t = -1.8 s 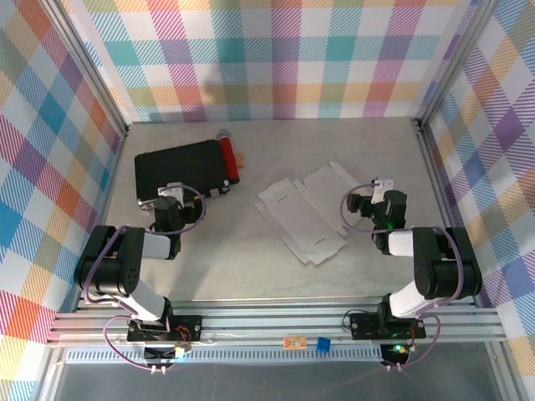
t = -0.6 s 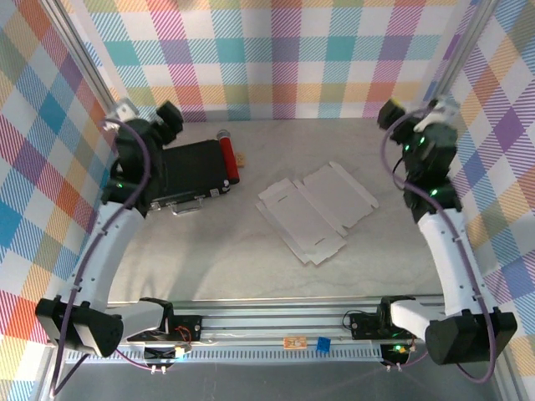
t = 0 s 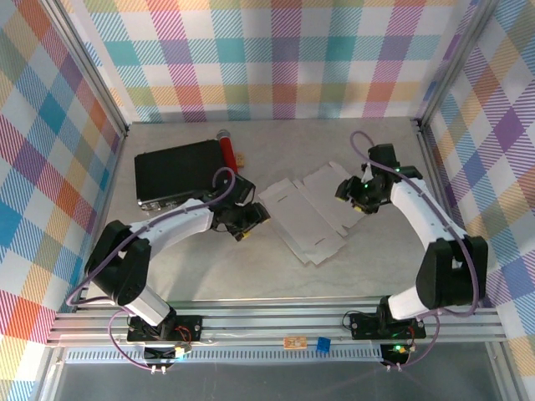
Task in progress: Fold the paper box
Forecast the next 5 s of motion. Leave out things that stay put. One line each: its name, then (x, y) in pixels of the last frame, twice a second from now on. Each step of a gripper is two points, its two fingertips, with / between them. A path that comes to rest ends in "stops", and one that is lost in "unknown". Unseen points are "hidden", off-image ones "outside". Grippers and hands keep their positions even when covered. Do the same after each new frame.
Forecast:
white paper box: (315, 212) (316, 212) (317, 210) (317, 214) (294, 222) (292, 222) (293, 222) (293, 222) (293, 222) (294, 206) (300, 206)
robot's left gripper: (249, 231)/(264, 219) (269, 228)/(280, 218) (283, 220)/(283, 220) (275, 216)/(275, 216) (244, 210)/(244, 210) (236, 208)/(248, 212) (231, 213)/(246, 212) (241, 220)/(247, 219) (245, 222)/(248, 222) (249, 199)/(249, 199) (269, 175)/(269, 175)
robot's right gripper: (339, 197)/(352, 205) (323, 210)/(332, 216) (323, 211)/(331, 217) (319, 208)/(327, 214) (312, 195)/(322, 205) (305, 206)/(313, 216) (305, 208)/(313, 217) (305, 208)/(313, 217) (306, 208)/(312, 217) (310, 194)/(315, 205) (306, 157)/(308, 172)

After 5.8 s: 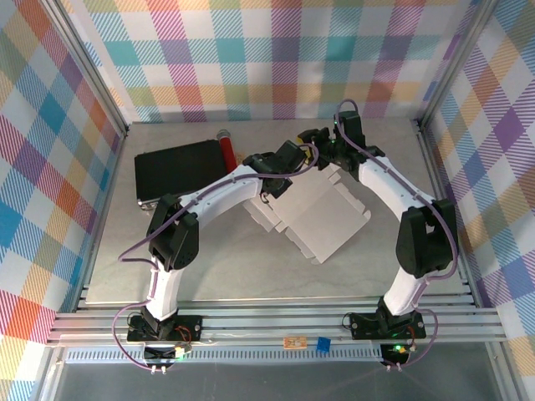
white paper box: (309, 205) (306, 206) (292, 209) (290, 208) (288, 207) (288, 206) (290, 206) (290, 206) (288, 211) (290, 203) (296, 200)
robot's left gripper: (272, 177)/(272, 177) (270, 176)/(270, 176) (258, 164)/(277, 175) (252, 175)/(259, 159) (242, 167)/(249, 152) (247, 174)/(255, 160) (255, 175)/(260, 166) (256, 174)/(256, 174) (256, 175)/(256, 175) (255, 174)/(257, 171) (241, 202)/(256, 198)
robot's right gripper: (297, 141)/(300, 152) (296, 154)/(298, 159) (299, 159)/(299, 159) (302, 157)/(302, 157) (304, 158)/(304, 158) (304, 156)/(304, 156) (304, 156)/(304, 156) (304, 155)/(305, 161) (289, 161)/(291, 172) (288, 164)/(288, 164) (304, 151)/(304, 151)

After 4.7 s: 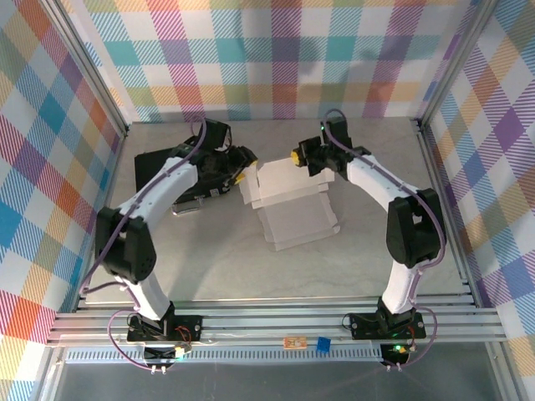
white paper box: (291, 200) (300, 200) (308, 199) (311, 198) (313, 197) (314, 197) (315, 200) (317, 202) (319, 205) (316, 203) (312, 200)
robot's left gripper: (245, 175)/(255, 164) (254, 215)/(269, 215) (261, 206)/(275, 207) (268, 208)/(281, 208) (276, 200)/(280, 199) (279, 204)/(283, 204) (279, 201)/(285, 202) (283, 203)/(289, 204) (289, 206)/(297, 207) (260, 180)/(280, 180) (251, 190)/(266, 191)
robot's right gripper: (294, 156)/(294, 156) (305, 158)/(305, 158) (311, 155)/(311, 155) (316, 152)/(316, 152) (317, 153)/(317, 153) (318, 153)/(318, 153) (316, 156)/(316, 156) stops

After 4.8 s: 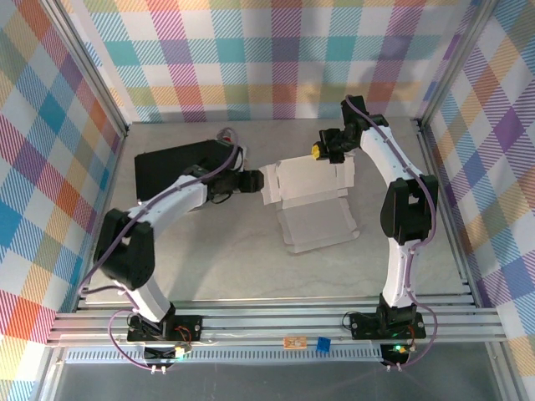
robot's left gripper: (244, 182)/(260, 182) (258, 187)/(266, 188) (264, 187)/(264, 187) (240, 190)/(256, 190) (224, 179)/(236, 172) (223, 187)/(236, 177) (230, 183)/(237, 178) (244, 199)/(249, 199) (259, 203)/(267, 204) (260, 199)/(272, 201) (261, 202)/(274, 204)
robot's right gripper: (313, 155)/(313, 155) (312, 156)/(312, 156) (312, 157)/(312, 157) (304, 168)/(304, 168) (299, 154)/(299, 154) (295, 159)/(295, 159) stops

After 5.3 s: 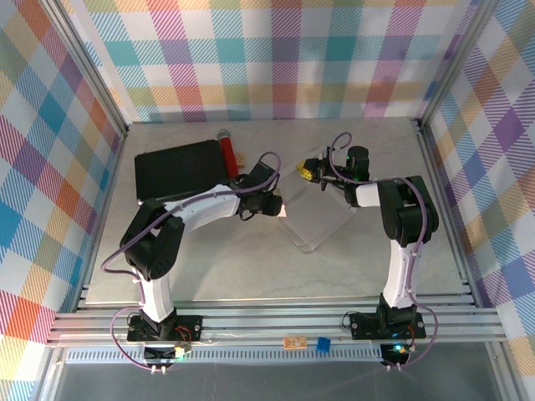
white paper box: (312, 199) (315, 200) (316, 201) (316, 201) (314, 200) (313, 198) (314, 198) (313, 198) (309, 195) (297, 190) (295, 189)
robot's left gripper: (264, 203)/(276, 206) (267, 204)/(279, 208) (267, 205)/(281, 208) (274, 201)/(283, 203) (274, 201)/(281, 202) (271, 202)/(276, 203) (274, 201)/(274, 201) (275, 194)/(275, 194) (268, 193)/(268, 193) (255, 189)/(255, 189) (249, 187)/(249, 187)
robot's right gripper: (298, 167)/(298, 167) (301, 169)/(301, 169) (302, 170)/(302, 170) (303, 168)/(303, 168) (304, 169)/(304, 169) (306, 172)/(306, 172) (309, 172)/(309, 172) (314, 173)/(314, 173) (309, 176)/(309, 176) (327, 151)/(333, 168) (342, 153)/(351, 168)

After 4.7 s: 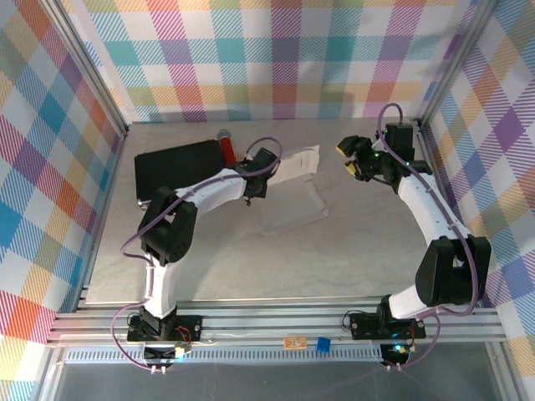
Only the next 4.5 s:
white paper box: (289, 189) (299, 189) (303, 194) stops
robot's left gripper: (248, 186)/(248, 186) (256, 183)/(256, 183) (260, 188)/(260, 188) stops
robot's right gripper: (337, 148)/(344, 163) (347, 147)/(357, 162) (342, 141)/(349, 152) (333, 145)/(339, 155) (328, 154)/(335, 165) (327, 162)/(327, 163) (338, 153)/(343, 165) (341, 198)/(346, 207) (333, 188)/(337, 194) (320, 186)/(324, 191)

